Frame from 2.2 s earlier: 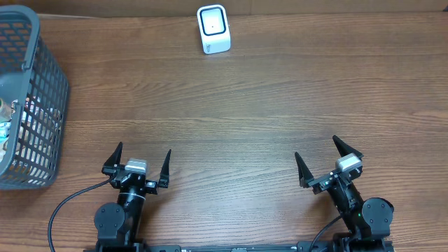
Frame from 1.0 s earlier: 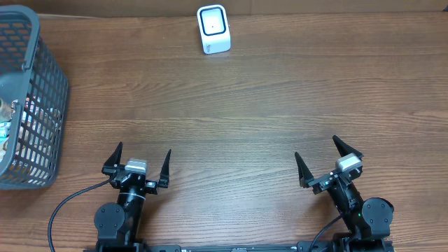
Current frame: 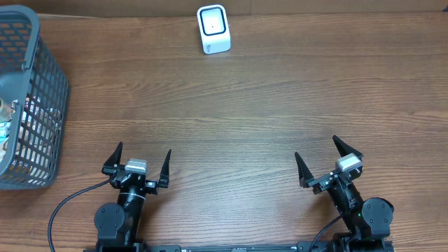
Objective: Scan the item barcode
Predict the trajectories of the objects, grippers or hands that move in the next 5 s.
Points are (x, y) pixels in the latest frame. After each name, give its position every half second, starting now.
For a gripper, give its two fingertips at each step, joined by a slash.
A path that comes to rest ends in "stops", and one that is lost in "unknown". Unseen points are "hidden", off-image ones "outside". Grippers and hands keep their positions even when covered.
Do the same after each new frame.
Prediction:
robot's left gripper: (125, 144)/(163, 150) (127, 145)/(165, 150) (128, 144)/(166, 152) (125, 117)/(167, 129) (122, 65)/(164, 71) (99, 35)/(144, 38) outside/(20, 33) outside outside outside outside

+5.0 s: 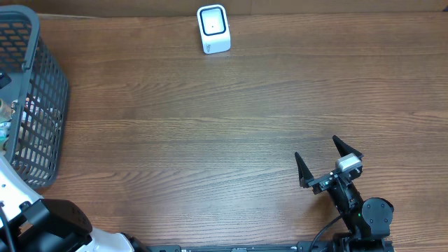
robot's left gripper: outside outside outside outside/(1, 117) outside/(17, 129) (2, 148)/(23, 131) (17, 135)/(23, 131) (16, 129)/(16, 129) outside outside/(6, 133) (4, 152)/(18, 137)

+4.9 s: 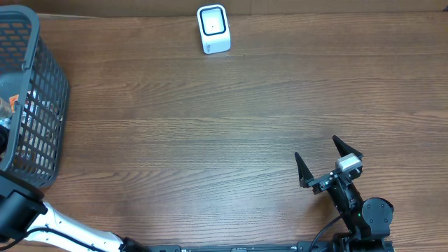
cream and brown snack pouch: (27, 134) (29, 124) (29, 117) (29, 116) (29, 115) (29, 115) (29, 115) (19, 103) (4, 77) (29, 71) (102, 70)
small orange packet: (21, 102) (21, 93) (20, 88) (20, 88) (20, 88) (20, 88) (20, 88) (20, 88) hidden (20, 88) hidden
robot's left gripper: (1, 155)/(16, 139) (19, 144)/(29, 133) (23, 139)/(31, 132) outside/(24, 106) (10, 108)/(35, 99) (26, 112)/(39, 108) (32, 111)/(35, 110) (17, 103)/(19, 101) outside outside (102, 63)/(104, 62)

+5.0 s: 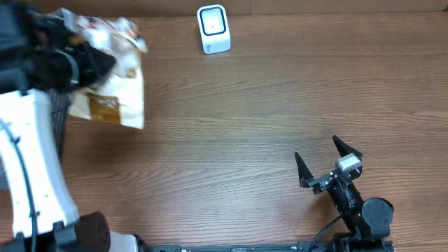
cream and brown snack pouch: (107, 70) (139, 88) (171, 106) (206, 121) (242, 128) (255, 132) stops
robot's left gripper: (108, 67)/(111, 66) (148, 107)/(150, 106) (168, 121)/(170, 119) (205, 115)/(208, 113) (236, 118)/(239, 116) (220, 117)/(248, 105) (82, 43)/(124, 29) outside outside/(14, 114) outside/(17, 118) (9, 162)/(29, 132)

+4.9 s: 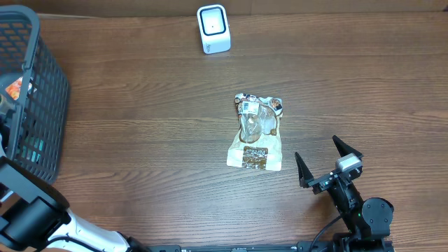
teal wipes packet: (22, 147) (22, 147) (22, 147) hidden (84, 66) (192, 113) (205, 132) stops
robot's left gripper: (7, 159)/(26, 128) (20, 157)/(27, 147) (25, 149)/(27, 146) outside (90, 77)/(95, 75) (189, 117)/(194, 117) (189, 122)/(219, 119) (102, 42)/(144, 30) outside outside outside/(5, 103)

